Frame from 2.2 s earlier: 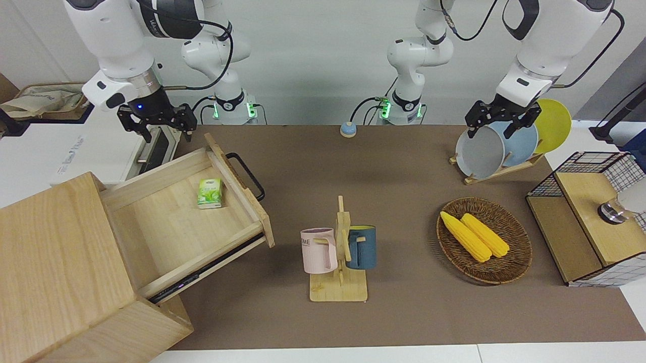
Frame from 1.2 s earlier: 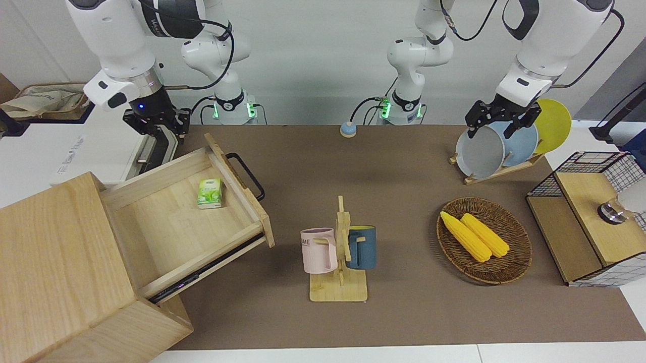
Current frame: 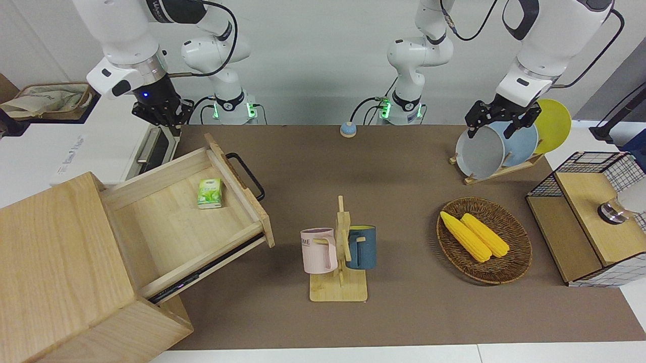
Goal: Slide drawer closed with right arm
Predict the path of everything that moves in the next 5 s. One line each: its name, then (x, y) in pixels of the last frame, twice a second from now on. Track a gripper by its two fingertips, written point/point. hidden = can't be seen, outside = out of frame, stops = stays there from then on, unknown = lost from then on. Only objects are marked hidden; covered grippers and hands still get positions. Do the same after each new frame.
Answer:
wooden drawer with black handle: (183, 219) (183, 219) (183, 219) (183, 219) (183, 219) (183, 219) (183, 219) (183, 219) (176, 222) (156, 233) (134, 244)
small green packet: (210, 194) (210, 194) (210, 194) (210, 194) (210, 194) (210, 194) (210, 194) (210, 194) (202, 197) (182, 206) (160, 217)
robot's right gripper: (178, 134)/(178, 134) (187, 129)/(188, 129) (214, 113)/(214, 113) (233, 109)/(234, 109) (259, 119)/(260, 119) (272, 145)/(272, 145) (269, 170)/(269, 170) (264, 181)/(264, 181) (258, 190)/(258, 190) (240, 199)/(240, 199) (216, 208)/(217, 208)

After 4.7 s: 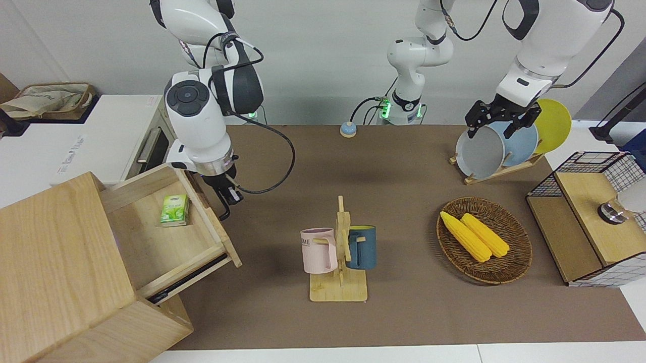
wooden drawer with black handle: (148, 237) (127, 248) (106, 259) (90, 267) (83, 271) (77, 275) stops
small green packet: (175, 210) (152, 221) (130, 232) (115, 239) hidden hidden hidden hidden hidden hidden hidden
robot's right gripper: (232, 202)/(232, 202) (207, 211)/(207, 211) (187, 217)/(187, 217) (176, 221)/(176, 221) (168, 227)/(169, 227) (168, 227)/(168, 227) (172, 226)/(172, 226) (194, 216)/(194, 216) (217, 196)/(217, 196) (195, 168)/(196, 168) (172, 154)/(172, 154)

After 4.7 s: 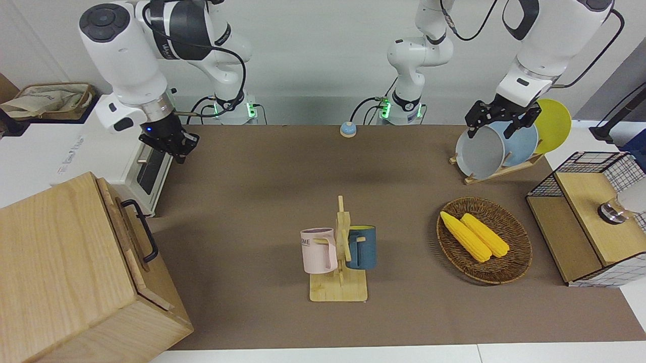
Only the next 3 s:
robot's right gripper: (181, 161)/(182, 161) (170, 152)/(171, 152) (168, 149)/(168, 149) (172, 147)/(173, 147) (172, 147)/(174, 147) (159, 149)/(187, 147) (155, 148)/(191, 149)

